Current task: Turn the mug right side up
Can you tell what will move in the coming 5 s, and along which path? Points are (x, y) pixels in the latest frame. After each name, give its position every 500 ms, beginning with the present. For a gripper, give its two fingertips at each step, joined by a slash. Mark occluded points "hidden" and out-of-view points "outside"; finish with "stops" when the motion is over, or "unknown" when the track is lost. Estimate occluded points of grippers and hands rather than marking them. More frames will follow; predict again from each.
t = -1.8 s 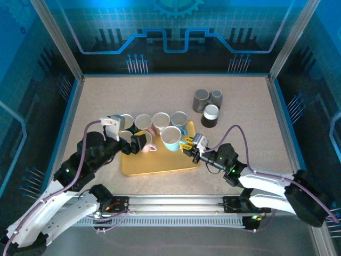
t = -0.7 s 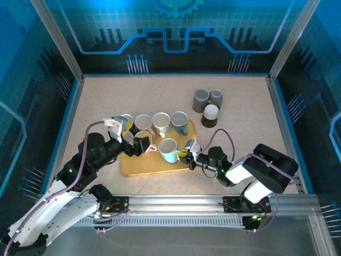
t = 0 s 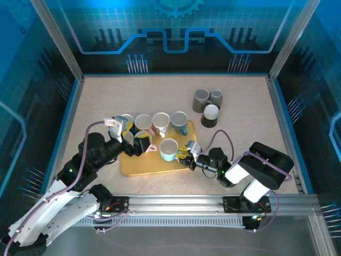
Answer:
light blue mug: (169, 150) (166, 147) (164, 145) stops
robot's left gripper: (132, 123)/(149, 132) (132, 123)/(149, 132) (133, 123)/(150, 132) (134, 123)/(151, 132) (135, 123)/(153, 131) (156, 102)/(176, 108) (150, 116)/(169, 123) stops
robot's right gripper: (176, 155)/(179, 151) (174, 153)/(175, 151) (172, 149)/(173, 147) (168, 149)/(169, 147) (170, 146)/(175, 138) (202, 97)/(212, 96) (213, 90)/(230, 94) (212, 92)/(227, 91) (212, 96)/(226, 95) (211, 96)/(224, 95) (213, 94)/(222, 94)

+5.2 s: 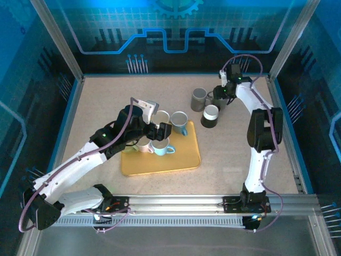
light gray tapered mug: (219, 99) (227, 75) (177, 102) (170, 121) (169, 123) (165, 126) (157, 127) (157, 132) (176, 142) (181, 136) (180, 137)
robot's left gripper: (152, 117)/(170, 124) (146, 113)/(165, 118) (140, 128)/(152, 120) (151, 140)/(151, 128) (156, 135)/(155, 128) (155, 134)/(155, 132) (145, 135)/(145, 134) (148, 139)/(149, 138) (175, 145)/(177, 146) (184, 142)/(186, 142) (185, 144)/(187, 143)
robot's right gripper: (217, 95)/(226, 94) (226, 76)/(236, 74) (181, 110)/(188, 100) (175, 131)/(180, 118) (173, 138)/(177, 124) (172, 138)/(176, 124) (171, 140)/(177, 122) (197, 102)/(211, 94) (217, 102)/(233, 101) (230, 104)/(244, 107) (235, 104)/(249, 108)

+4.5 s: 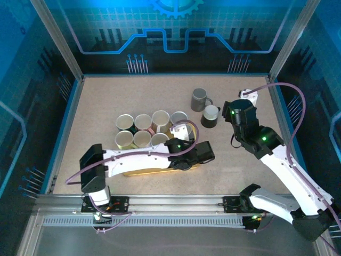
dark gray mug: (199, 100) (199, 100) (199, 100) (199, 100) (199, 100) (199, 100) (199, 100) (199, 100) (199, 100) (199, 100) (200, 92)
robot's left gripper: (184, 142)/(187, 142) (185, 144)/(187, 143) (185, 144)/(187, 143) (182, 146)/(184, 145) (182, 144)/(185, 144) (179, 145)/(185, 143) (183, 139)/(190, 137) (168, 123)/(182, 124) (154, 125)/(167, 129) (151, 131)/(163, 138) (151, 130)/(163, 136)
robot's right gripper: (230, 104)/(244, 107) (235, 104)/(249, 108) (234, 105)/(248, 109) (232, 106)/(246, 110) (229, 106)/(243, 109) (228, 106)/(243, 109) (226, 106)/(241, 108) (210, 105)/(226, 103) (193, 108)/(211, 99) (194, 95)/(209, 86) (193, 104)/(205, 97)

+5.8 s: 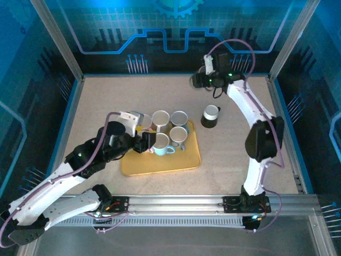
dark gray mug: (200, 78) (189, 92) (179, 104) (174, 109) (170, 114) (162, 122) (155, 130) (158, 153) (151, 155) (145, 157) (143, 159)
robot's left gripper: (141, 126)/(154, 131) (145, 137)/(155, 140) (158, 135)/(166, 137) (166, 125)/(169, 127) (167, 124)/(167, 125) (161, 130)/(162, 131) (150, 140)/(151, 141) (148, 161)/(150, 162) (148, 163)/(150, 165) (139, 166)/(142, 167) (138, 168)/(141, 169)
robot's right gripper: (195, 81)/(209, 79) (184, 88)/(194, 93) (179, 99)/(184, 108) (176, 105)/(179, 113) (170, 111)/(171, 120) (166, 118)/(166, 125) (183, 121)/(188, 122) (191, 124)/(201, 120) (191, 127)/(201, 123) stops

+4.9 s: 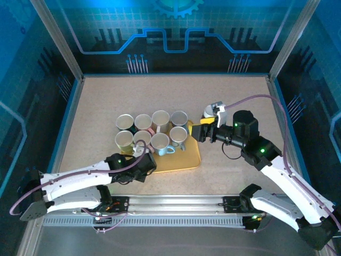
robot's left gripper: (139, 168)/(141, 168) (137, 168)/(143, 169) (134, 168)/(144, 169) (136, 149)/(146, 151) (146, 141)/(154, 144) (147, 143)/(154, 146) (147, 142)/(155, 146) stops
robot's right gripper: (190, 127)/(200, 123) (189, 127)/(200, 122) (189, 126)/(201, 120) (185, 123)/(199, 116) (196, 111)/(214, 101) (201, 110)/(218, 104) (200, 112)/(215, 111) (201, 123)/(216, 125) (202, 116)/(219, 114) (200, 107)/(218, 113) (203, 107)/(214, 121)

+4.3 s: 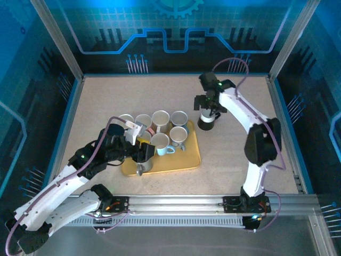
black and white mug: (207, 119) (207, 120) (208, 120) (206, 121) (197, 123) (188, 125) (182, 129) (179, 133) (175, 133) (166, 135) (166, 148)
robot's left gripper: (149, 142)/(156, 146) (149, 142)/(157, 146) (150, 142)/(157, 146) (150, 143)/(157, 147) (150, 143)/(156, 146) (146, 135)/(152, 137) (163, 143)/(165, 137) (170, 141)/(172, 135) (170, 142)/(170, 141) (146, 137)/(147, 137) (160, 157)/(162, 159)
robot's right gripper: (200, 108)/(219, 110) (204, 108)/(217, 121) (202, 107)/(209, 122) (206, 116)/(209, 127) (205, 109)/(214, 119) (184, 120)/(194, 106) (181, 140)/(185, 125) (180, 141)/(183, 127) (180, 145)/(183, 127) (187, 127)/(202, 108) (211, 104)/(226, 106)

